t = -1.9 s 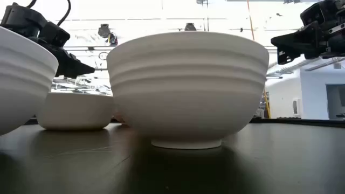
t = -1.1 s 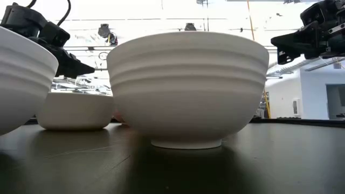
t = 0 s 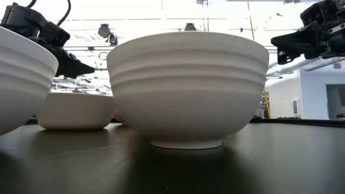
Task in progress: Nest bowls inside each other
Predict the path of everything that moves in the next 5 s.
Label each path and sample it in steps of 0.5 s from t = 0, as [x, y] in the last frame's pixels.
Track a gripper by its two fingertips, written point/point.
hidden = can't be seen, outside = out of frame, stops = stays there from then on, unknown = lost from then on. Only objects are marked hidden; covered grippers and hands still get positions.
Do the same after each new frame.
left gripper: [94, 69]/[94, 71] [94, 69]/[94, 71] [94, 69]/[94, 71] [94, 69]/[94, 71] [96, 57]/[96, 59] [98, 43]/[97, 46] [99, 39]/[98, 43] [93, 31]/[94, 35] [90, 28]/[91, 32] stops
right gripper: [271, 39]/[272, 43] [271, 39]/[272, 43] [271, 38]/[271, 41] [271, 38]/[271, 41] [271, 34]/[271, 38] [271, 33]/[271, 37] [271, 34]/[271, 38] [272, 23]/[272, 27] [270, 20]/[269, 23] [265, 21]/[264, 25] [256, 33]/[255, 37]

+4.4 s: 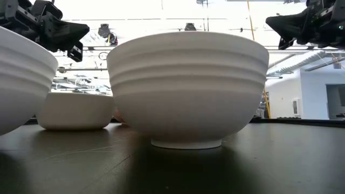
left gripper: [88, 26]/[89, 30] [88, 27]/[89, 31] [88, 27]/[89, 31] [88, 28]/[89, 32] [89, 31]/[89, 34] [89, 33]/[89, 37] [89, 36]/[89, 39] [89, 36]/[89, 39] [89, 37]/[89, 41] stops
right gripper: [267, 18]/[266, 22] [257, 31]/[257, 35] [248, 43]/[248, 47] [239, 54]/[240, 58] [234, 58]/[236, 62] [228, 63]/[232, 67] [222, 67]/[228, 70] [218, 67]/[227, 70] [213, 75]/[225, 78] [211, 81]/[224, 84] [210, 83]/[223, 86]

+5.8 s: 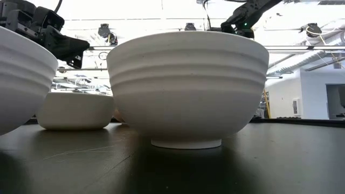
small white ribbed bowl: hidden hidden hidden hidden hidden hidden hidden hidden [212, 24] [222, 23] [232, 23]
right gripper: [209, 86]/[222, 89] [207, 97]/[219, 100] [207, 100]/[218, 102] [209, 101]/[216, 102] [211, 101]/[214, 102] [210, 94]/[213, 95] [206, 78]/[209, 80] [202, 62]/[205, 64] [207, 39]/[209, 40] [218, 26]/[220, 28] [229, 26]/[231, 28]

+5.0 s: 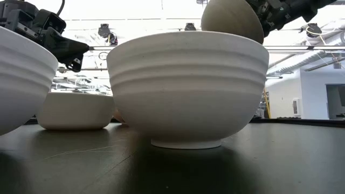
small white ribbed bowl: [232, 23] [223, 17] [204, 20] [185, 23] [177, 27] [171, 32] hidden hidden hidden hidden hidden
left gripper: [88, 45]/[89, 48] [88, 45]/[89, 48] [88, 45]/[89, 48] [88, 45]/[89, 48] [88, 47]/[89, 50] [88, 49]/[88, 52] [88, 49]/[88, 52] [88, 49]/[88, 53] stops
right gripper: [229, 26]/[231, 28] [222, 21]/[224, 23] [206, 25]/[208, 27] [190, 29]/[192, 30] [183, 34]/[185, 36] [178, 40]/[180, 41] [178, 63]/[181, 64] [185, 72]/[188, 73] [194, 82]/[197, 82] [196, 85]/[198, 86] [197, 89]/[200, 89]

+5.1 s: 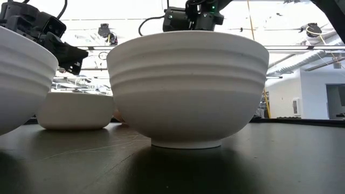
right gripper: [197, 89]/[200, 90] [198, 91]/[202, 92] [197, 93]/[205, 93] [197, 83]/[207, 84] [197, 66]/[207, 67] [198, 48]/[207, 50] [210, 21]/[223, 25] [235, 2]/[248, 4] [262, 1]/[266, 3] [275, 3]/[277, 6] [282, 17]/[283, 20]

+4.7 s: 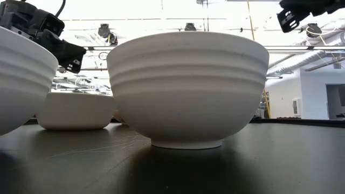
left gripper: [85, 49]/[85, 52] [85, 49]/[86, 52] [86, 50]/[86, 53] [95, 35]/[97, 41] [102, 25]/[103, 36] [114, 48]/[109, 57] [125, 60]/[115, 66] [128, 72]/[117, 77] [131, 85]/[118, 90] [130, 96]/[116, 100] [129, 101]/[115, 105]
right gripper: [280, 3]/[281, 6] [284, 26]/[285, 30] [282, 45]/[284, 47] [281, 40]/[282, 43] [280, 37]/[281, 40] [279, 40]/[280, 44] [279, 42]/[279, 45] [279, 42]/[279, 45] [279, 43]/[279, 46] [278, 46]/[279, 49] [278, 47]/[279, 50]

